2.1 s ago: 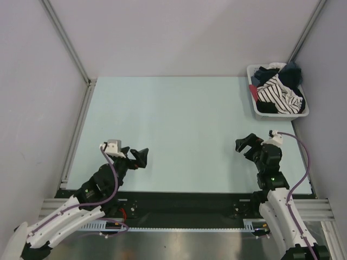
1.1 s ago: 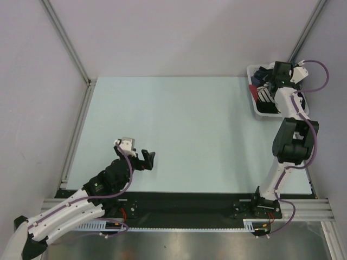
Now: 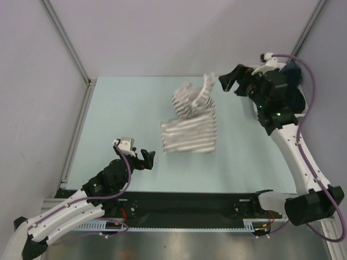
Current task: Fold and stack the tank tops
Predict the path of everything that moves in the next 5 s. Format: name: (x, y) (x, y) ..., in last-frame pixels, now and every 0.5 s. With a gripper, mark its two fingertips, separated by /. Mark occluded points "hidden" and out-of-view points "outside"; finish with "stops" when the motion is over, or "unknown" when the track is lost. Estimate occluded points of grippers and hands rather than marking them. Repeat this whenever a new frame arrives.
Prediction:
black and white striped tank top: (192, 120) (179, 151) (177, 155) (177, 155) (174, 112) (174, 103) (176, 110) (178, 111) (182, 113) (184, 114) (184, 115)
robot's left gripper: (136, 148)/(154, 151) (137, 149)/(155, 152) (137, 149)/(154, 152) (137, 149)/(155, 152) (134, 148)/(152, 151) (134, 149)/(152, 152) (133, 146)/(151, 146) (133, 138)/(149, 133) (143, 127)/(156, 123) (151, 124)/(158, 122) (148, 121)/(148, 121)
robot's right gripper: (221, 77)/(238, 79) (199, 131)/(206, 130) (191, 133)/(202, 132) (190, 120)/(190, 120) (205, 47)/(205, 47) (201, 107)/(214, 109) (197, 112)/(210, 113) (212, 124)/(212, 124) (230, 120)/(230, 120) (225, 118)/(225, 118) (225, 119)/(225, 119)

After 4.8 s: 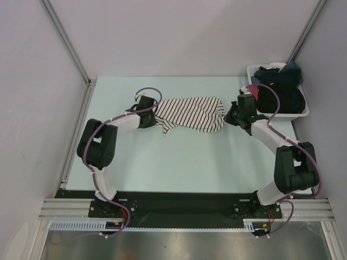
black and white striped tank top: (184, 114) (183, 118) (196, 134) (192, 145) (191, 147) stops
robot's left gripper: (152, 124)/(152, 124) (140, 114)/(140, 114) (125, 117)/(125, 117) (137, 137)/(137, 137) (141, 146)/(141, 146) (142, 145)/(142, 145) (142, 149)/(142, 149) (141, 150)/(141, 150) (137, 149)/(137, 149) stops
robot's right gripper: (225, 118)/(225, 118) (229, 115)/(229, 115) (251, 95)/(251, 95) (232, 113)/(240, 117) (210, 132)/(218, 134) (207, 141)/(207, 141) (213, 153)/(219, 154) (211, 148)/(218, 149) (208, 147)/(214, 148) (208, 145)/(209, 145) (207, 142)/(211, 143)

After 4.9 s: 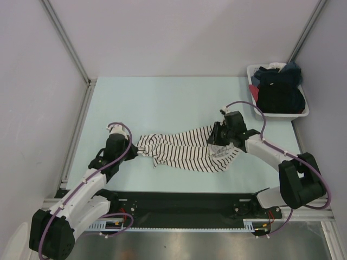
black and white striped tank top: (190, 149) (190, 149) (191, 147) (188, 141) (177, 125) (189, 148) (191, 142) (190, 140) (189, 137) stops
robot's left gripper: (136, 149)/(136, 149) (136, 149)/(136, 149) (136, 143)/(136, 143) (132, 123)/(132, 123) (103, 108)/(103, 108) (118, 105)/(118, 105) (141, 113)/(141, 113) (131, 97)/(147, 91) (130, 134)/(145, 128) (135, 154)/(150, 149) (136, 157)/(149, 152)
robot's right gripper: (207, 142)/(210, 142) (209, 149)/(210, 150) (213, 132)/(213, 132) (221, 120)/(221, 120) (246, 104)/(246, 104) (246, 94)/(246, 94) (219, 98)/(219, 98) (217, 89)/(224, 93) (232, 129)/(240, 133) (224, 155)/(231, 159) (223, 157)/(230, 162)

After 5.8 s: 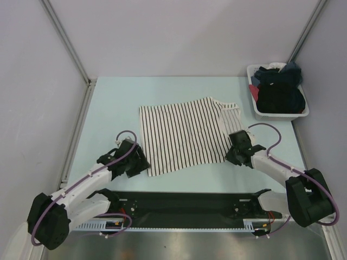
black and white striped tank top: (189, 135) (189, 135) (189, 135) (189, 135) (189, 135) (189, 135) (189, 135) (188, 133) (189, 129) (190, 126) (190, 125)
robot's left gripper: (140, 172)/(150, 167) (146, 178)/(150, 176) (147, 174)/(154, 171) (148, 170)/(150, 169) (142, 173)/(154, 168) (148, 174)/(151, 173) (150, 173)/(150, 173) (151, 159)/(151, 159) (143, 153)/(143, 153) (144, 146)/(144, 146) (143, 141)/(143, 141)
robot's right gripper: (228, 158)/(228, 158) (228, 158)/(228, 158) (228, 158)/(228, 158) (227, 158)/(227, 158) (227, 158)/(227, 158) (227, 157)/(227, 157) (228, 156)/(228, 156) (225, 141)/(225, 141) (222, 131)/(222, 131) (221, 126)/(221, 126) (221, 123)/(221, 123)

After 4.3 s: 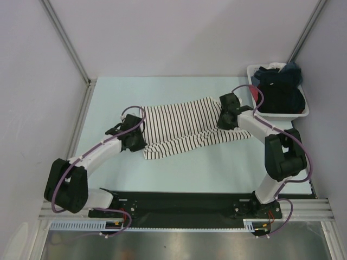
robot's left gripper: (144, 147)/(144, 147) (143, 144)/(143, 144) (142, 140)/(142, 140) (128, 139)/(143, 134) (125, 121)/(141, 114) (129, 118)/(143, 112) (134, 114)/(146, 109) (137, 109)/(143, 107) (141, 107)/(141, 107) (140, 105)/(140, 105) (140, 108)/(140, 108)
robot's right gripper: (221, 127)/(221, 127) (220, 125)/(220, 125) (219, 123)/(219, 123) (219, 121)/(225, 123) (215, 95)/(222, 97) (208, 94)/(216, 95) (208, 98)/(214, 99) (209, 98)/(213, 98) (211, 96)/(211, 96) (210, 93)/(214, 94) (206, 88)/(213, 89)

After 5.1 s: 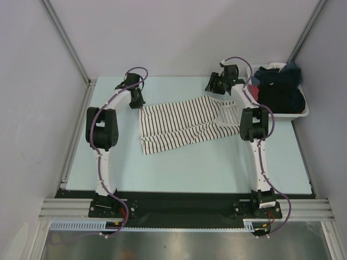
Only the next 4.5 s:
black and white striped tank top: (188, 123) (188, 123) (188, 123) (189, 124) (190, 125) (191, 127) (191, 128) (191, 128) stops
robot's left gripper: (140, 107)/(140, 107) (140, 107)/(140, 107) (139, 106)/(139, 106) (140, 111)/(140, 111) (139, 112)/(139, 112) (138, 114)/(138, 114) (139, 116)/(139, 116) (138, 116)/(138, 116) (140, 124)/(140, 124) (140, 127)/(140, 127)
robot's right gripper: (206, 90)/(212, 92) (204, 94)/(209, 95) (206, 95)/(206, 95) (208, 94)/(208, 94) (209, 95)/(209, 95) (211, 98)/(211, 98) (212, 99)/(212, 99) (214, 102)/(214, 102) (216, 106)/(216, 106) (217, 109)/(217, 109)

